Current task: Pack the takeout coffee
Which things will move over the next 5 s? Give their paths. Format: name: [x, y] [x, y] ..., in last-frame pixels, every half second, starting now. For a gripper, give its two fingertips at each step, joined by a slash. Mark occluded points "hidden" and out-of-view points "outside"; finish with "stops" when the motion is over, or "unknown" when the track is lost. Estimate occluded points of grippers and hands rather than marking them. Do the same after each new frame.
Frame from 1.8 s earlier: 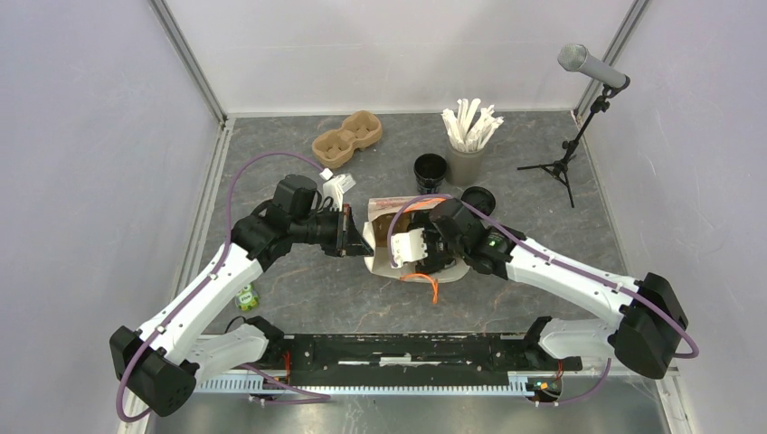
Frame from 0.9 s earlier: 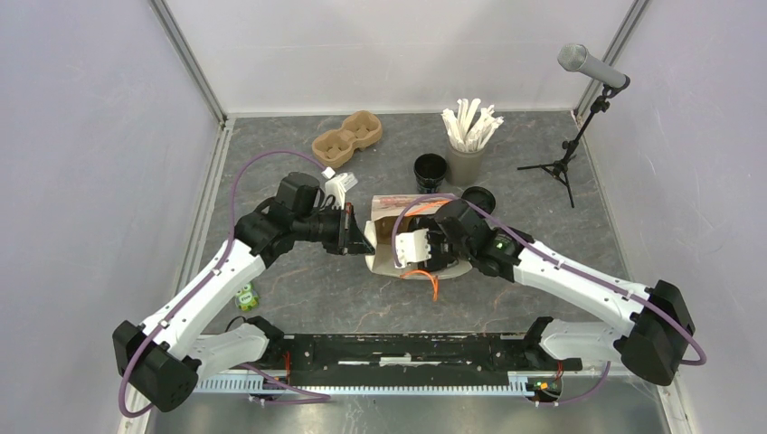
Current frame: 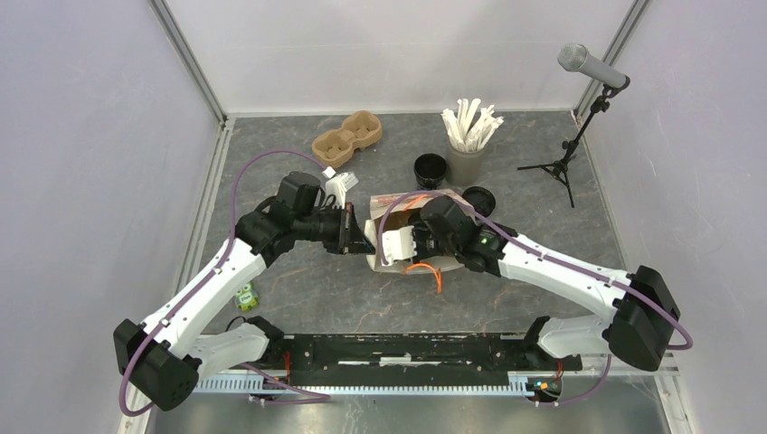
robot's right gripper: [416, 238]/[415, 227] [430, 232]/[430, 224] [438, 224]/[438, 217] [439, 222]/[441, 215] [439, 220]/[441, 214] [437, 224]/[439, 217] [430, 223]/[432, 216] [429, 214]/[431, 208] [429, 213]/[431, 207] [432, 213]/[434, 207] [437, 220]/[439, 213]

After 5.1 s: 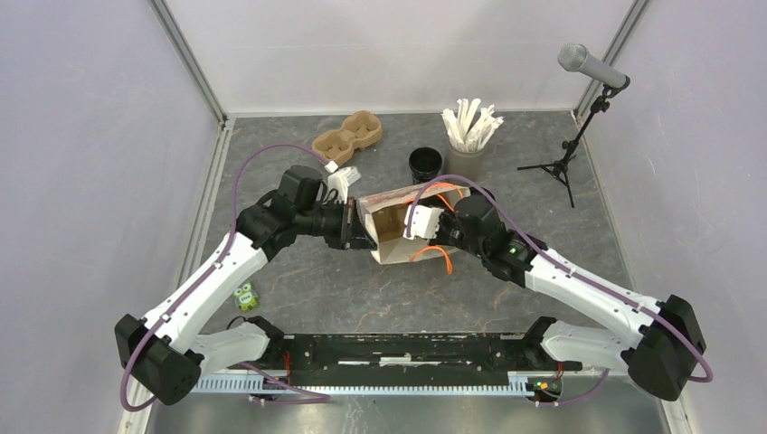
paper bag with orange handles: [412, 222] [415, 217] [415, 216] [414, 211] [412, 206] [410, 203] [407, 199] [405, 195] [404, 191] stops
coffee cup with black lid: hidden hidden hidden [427, 216] [424, 212] [420, 207] [416, 201] [413, 198] hidden hidden hidden
robot's left gripper: [376, 247]/[376, 247] [379, 240]/[379, 240] [380, 242]/[380, 242] [378, 236]/[378, 236] [376, 229]/[376, 229] [376, 224]/[376, 224] [377, 211]/[377, 211] [373, 200]/[375, 199] [364, 194]/[375, 187] [346, 192]/[374, 180] [320, 216]/[351, 210]
robot's right gripper: [433, 219]/[435, 212] [425, 218]/[427, 210] [422, 216]/[423, 208] [421, 196]/[423, 189] [417, 187]/[420, 181] [416, 180]/[419, 174] [418, 169]/[422, 163] [431, 149]/[437, 142] [454, 146]/[465, 142] [479, 113]/[491, 110] [483, 120]/[494, 116]

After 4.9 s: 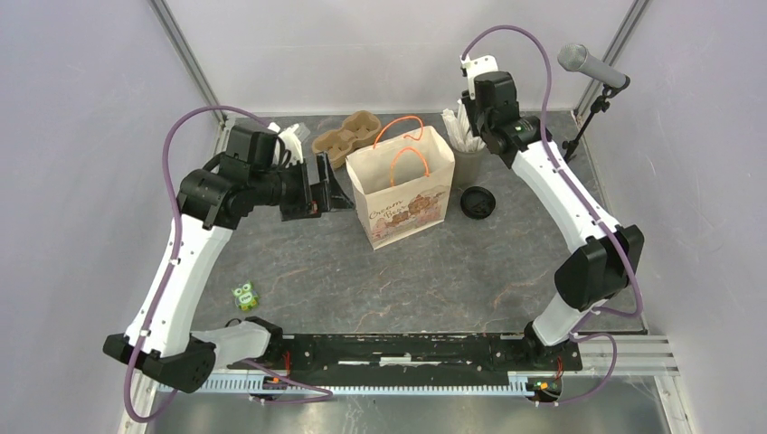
white wrapped straw: hidden hidden hidden hidden hidden hidden hidden [483, 134] [493, 124] [497, 102] [440, 136]
robot's right gripper: [482, 118]/[493, 115] [479, 123]/[492, 119] [476, 128]/[484, 125] [477, 127]/[485, 124] [480, 123]/[486, 122] [481, 122]/[486, 121] [481, 127]/[483, 126] [489, 122]/[489, 122] [532, 92]/[532, 92] [552, 88]/[552, 88] [470, 120]/[470, 120]

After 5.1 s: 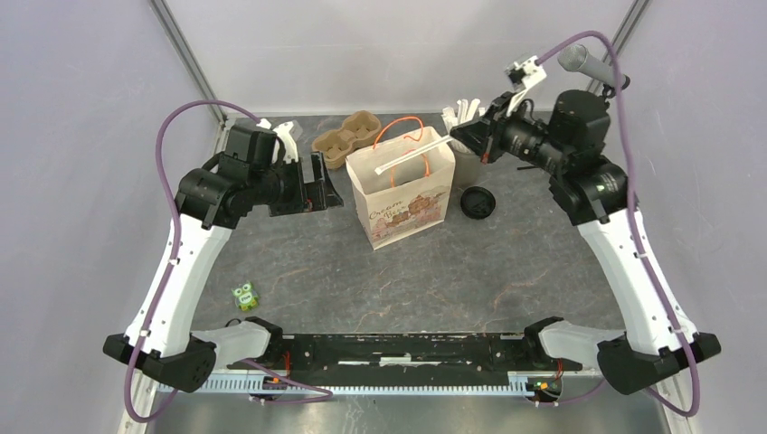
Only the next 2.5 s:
white wrapped straw: [417, 152] [400, 162] [393, 159] hidden hidden hidden
robot's left gripper: [308, 207]/[341, 202] [308, 206]/[341, 201] [307, 205]/[341, 200] [308, 188]/[341, 183] [308, 169]/[339, 169] [299, 189]/[330, 189]
robot's right gripper: [453, 129]/[453, 129] [422, 141]/[422, 141] [405, 134]/[406, 133] [411, 130]/[442, 113] [468, 155]/[506, 148] [488, 173]/[528, 168]

